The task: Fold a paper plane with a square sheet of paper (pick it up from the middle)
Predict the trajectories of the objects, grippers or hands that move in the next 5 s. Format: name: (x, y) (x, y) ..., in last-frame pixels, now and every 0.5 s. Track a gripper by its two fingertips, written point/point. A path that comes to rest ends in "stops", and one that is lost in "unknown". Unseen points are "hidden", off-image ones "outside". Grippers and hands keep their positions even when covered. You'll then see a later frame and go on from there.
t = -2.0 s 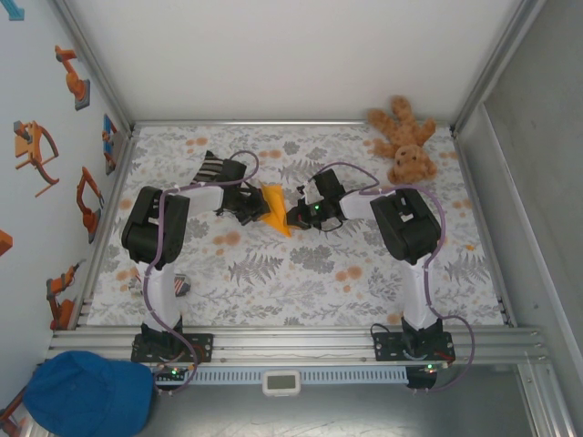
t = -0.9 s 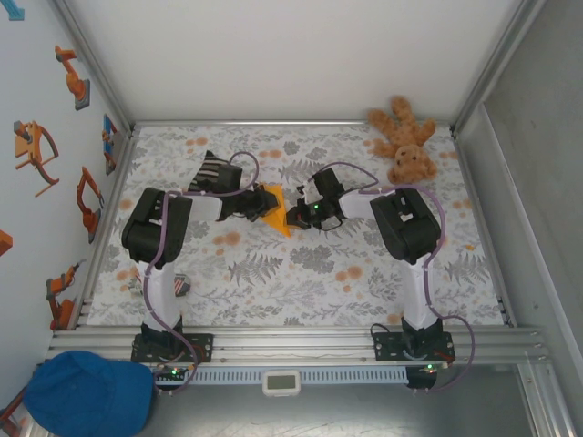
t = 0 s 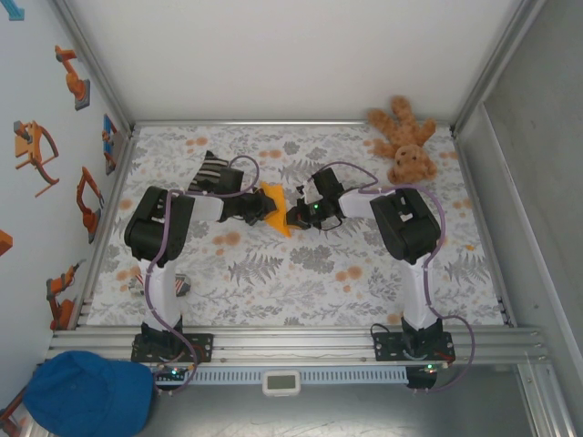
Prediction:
robot's right gripper: (284, 224)/(285, 225) (284, 225)/(285, 225) (284, 225)/(285, 225) (284, 225)/(285, 225) (285, 225)/(285, 225) (284, 224)/(285, 225) (287, 229)/(291, 230) (288, 211)/(291, 212) (282, 224)/(283, 224) stops

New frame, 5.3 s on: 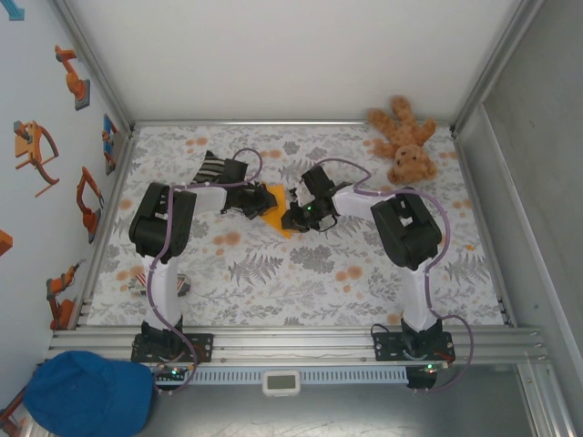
robot's left gripper: (277, 208)/(278, 207) (277, 208)/(278, 207) (277, 208)/(278, 208) (277, 208)/(278, 208) (277, 209)/(278, 208) (277, 209)/(278, 208) (277, 208)/(278, 208) (277, 208)/(278, 208) (277, 205)/(278, 204) (273, 203)/(274, 202) (254, 184)/(255, 183)
robot's right gripper: (281, 229)/(283, 230) (282, 231)/(284, 232) (292, 247)/(294, 247) (282, 218)/(282, 218) (281, 224)/(281, 224) (287, 239)/(287, 239) (287, 227)/(287, 227) (280, 222)/(280, 222) stops

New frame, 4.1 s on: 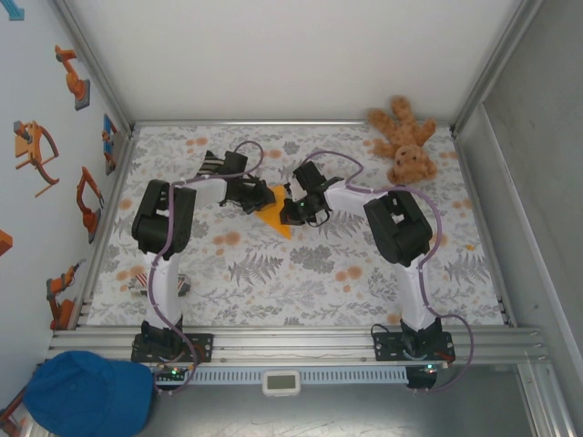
robot's left gripper: (275, 204)/(276, 204) (270, 200)/(271, 199) (251, 182)/(252, 181) (273, 191)/(274, 190) (272, 196)/(272, 196) (272, 196)/(272, 196) (272, 196)/(272, 196) (271, 197)/(271, 197) (271, 196)/(271, 196) (256, 182)/(265, 175) (248, 202)/(258, 193)
robot's right gripper: (282, 224)/(282, 224) (282, 224)/(282, 224) (282, 224)/(282, 224) (282, 225)/(283, 225) (280, 226)/(280, 226) (269, 206)/(269, 206) (268, 217)/(268, 217) (275, 227)/(275, 227) (292, 246)/(292, 246) (284, 205)/(288, 206) (279, 203)/(284, 205)

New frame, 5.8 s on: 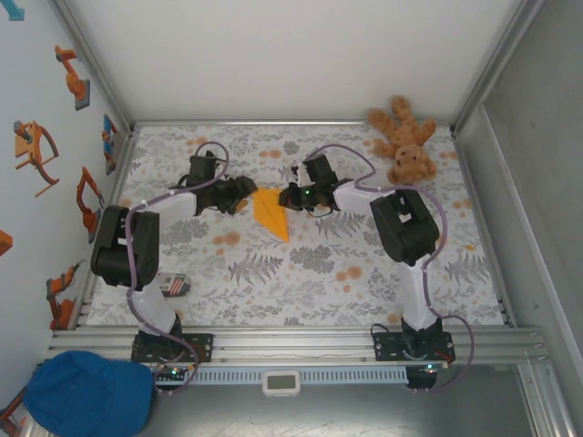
orange folded paper: (271, 210) (271, 168) (272, 158) (273, 151) (268, 156) (248, 179) (252, 189) (255, 200) (258, 202) (261, 202) (267, 204)
robot's left gripper: (247, 201)/(257, 191) (260, 183)/(267, 172) (271, 170)/(274, 165) (273, 162)/(274, 161) (273, 166)/(273, 166) (248, 187)/(248, 187) (242, 199)/(242, 199) (254, 210)/(258, 212) (282, 215)/(297, 218) (256, 211)/(272, 206) (258, 212)/(273, 208)
robot's right gripper: (278, 202)/(278, 202) (279, 160)/(279, 160) (279, 152)/(279, 152) (281, 144)/(281, 144) (292, 147)/(293, 155) (320, 160)/(332, 170) (348, 168)/(375, 179) (349, 171)/(375, 181) (347, 178)/(371, 188) (339, 187)/(362, 198) (334, 188)/(355, 199)

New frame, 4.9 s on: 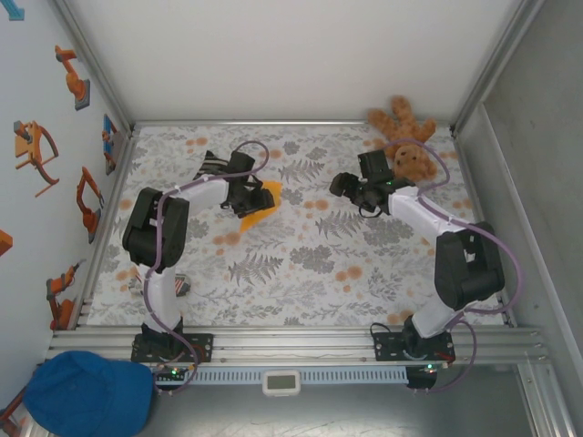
orange folded paper: (261, 202) (293, 211) (294, 211) (294, 211) (294, 211) (292, 211) (292, 211) (292, 210) (293, 211) (296, 210) (302, 208)
robot's left gripper: (256, 212)/(271, 207) (286, 221)/(300, 219) (283, 220)/(291, 217) (280, 226)/(282, 226) (280, 226)/(281, 226) (279, 227)/(281, 226) (279, 227)/(281, 226) (279, 227)/(281, 225) (279, 227)/(281, 225) (278, 214)/(289, 211) (289, 217)/(301, 222)
robot's right gripper: (336, 188)/(357, 199) (331, 186)/(350, 198) (329, 195)/(346, 208) (318, 197)/(332, 210) (303, 211)/(314, 222) (300, 211)/(310, 223) (295, 210)/(306, 222) (294, 210)/(299, 218) (300, 218)/(300, 218) (306, 212)/(307, 212) (313, 210)/(313, 210)

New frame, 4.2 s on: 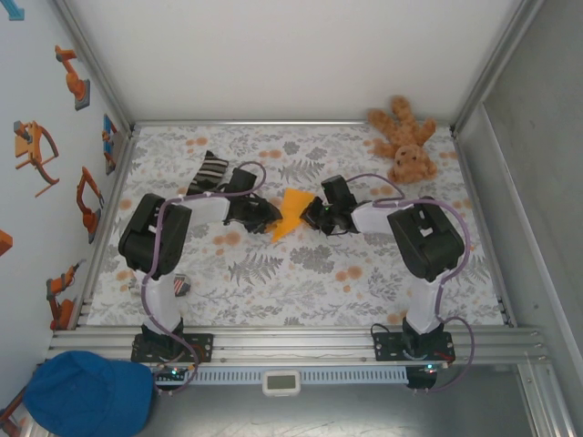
orange folded paper: (293, 211) (299, 209) (304, 207) (308, 206) (310, 205) (311, 207) (315, 209) stops
robot's left gripper: (277, 225)/(282, 222) (287, 216)/(299, 217) (293, 218)/(305, 225) (297, 220)/(304, 227) (300, 222)/(304, 226) (301, 223)/(303, 226) (304, 225)/(305, 226) (306, 229)/(306, 229) stops
robot's right gripper: (302, 218)/(302, 218) (310, 210)/(310, 210) (314, 209)/(314, 210) (313, 210)/(313, 210) (314, 210)/(314, 211) (317, 202)/(325, 213) (329, 193)/(338, 205) (334, 198)/(343, 209) (332, 201)/(340, 210) (328, 199)/(336, 207) (320, 207)/(324, 210)

